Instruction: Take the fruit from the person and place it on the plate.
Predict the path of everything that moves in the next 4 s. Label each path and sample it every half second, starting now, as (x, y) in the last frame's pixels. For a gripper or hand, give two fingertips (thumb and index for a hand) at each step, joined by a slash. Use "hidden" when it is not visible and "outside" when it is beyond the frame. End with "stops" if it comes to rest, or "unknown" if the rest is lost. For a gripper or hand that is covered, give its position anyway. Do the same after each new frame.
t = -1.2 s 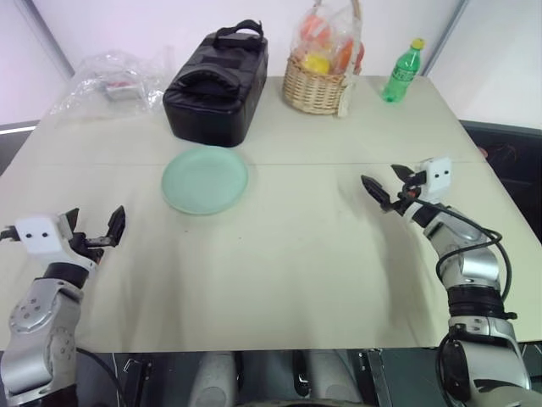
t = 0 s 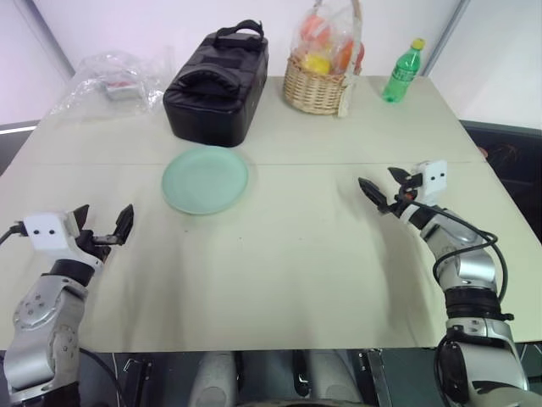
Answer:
yellow banana: hidden (244, 39) (218, 69) (200, 89) (196, 91) (187, 98) (183, 121) (197, 145) (209, 165)
left gripper: (89, 204)/(131, 203) (92, 203)/(134, 202) (92, 200)/(134, 200) (120, 160)/(160, 173) (161, 116)/(198, 138) (183, 106)/(216, 123) (169, 125)/(190, 139) (183, 142)/(199, 158) (193, 153)/(206, 174)
right gripper: (358, 177)/(388, 167) (358, 179)/(388, 169) (349, 185)/(376, 172) (329, 188)/(350, 169) (313, 185)/(331, 161) (308, 180)/(327, 154) stops
person's hand: outside outside (216, 30)/(243, 43) (215, 30)/(242, 44) (210, 33)/(239, 47) (237, 41)/(262, 57) (465, 81)/(473, 95) outside outside

